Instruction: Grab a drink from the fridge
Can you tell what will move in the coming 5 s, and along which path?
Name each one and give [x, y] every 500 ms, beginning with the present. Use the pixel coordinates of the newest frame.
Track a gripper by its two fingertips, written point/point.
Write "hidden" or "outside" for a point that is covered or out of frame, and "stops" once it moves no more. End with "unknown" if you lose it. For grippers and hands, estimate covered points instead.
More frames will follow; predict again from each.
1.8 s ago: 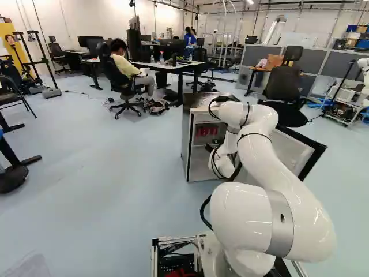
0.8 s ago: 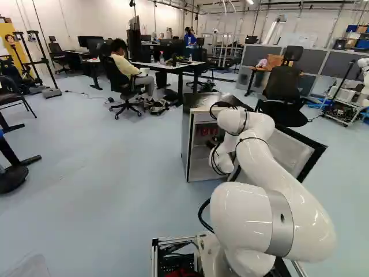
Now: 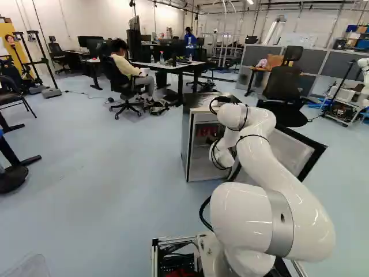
robot's right gripper: [208, 137]/[224, 138] [208, 138]/[223, 139] [208, 138]/[223, 138] [209, 137]/[223, 137] [209, 135]/[223, 136] [209, 133]/[223, 133] [209, 133]/[223, 133] [209, 131]/[223, 131] stops

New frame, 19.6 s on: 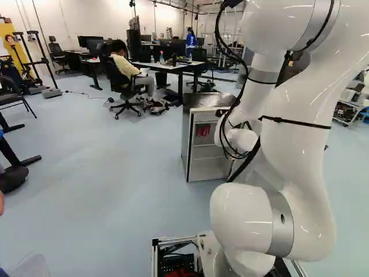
robot's right gripper: [216, 132]/[224, 133] [217, 128]/[225, 129] [218, 127]/[225, 127] [218, 126]/[225, 126] [218, 124]/[225, 124] [218, 118]/[225, 117] [217, 110]/[225, 110] [215, 102]/[223, 102] [212, 99]/[219, 99] [210, 97]/[217, 96] [209, 94]/[216, 94]

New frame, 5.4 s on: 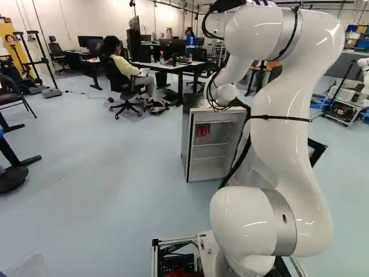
robot's right gripper: [209, 93]/[216, 93] [210, 94]/[217, 94] [210, 94]/[217, 94] [210, 95]/[216, 96] [210, 96]/[216, 96] [210, 96]/[216, 96] [205, 96]/[222, 97] [206, 98]/[224, 99] [214, 102]/[233, 105] [224, 100]/[245, 107] [234, 99]/[256, 106]

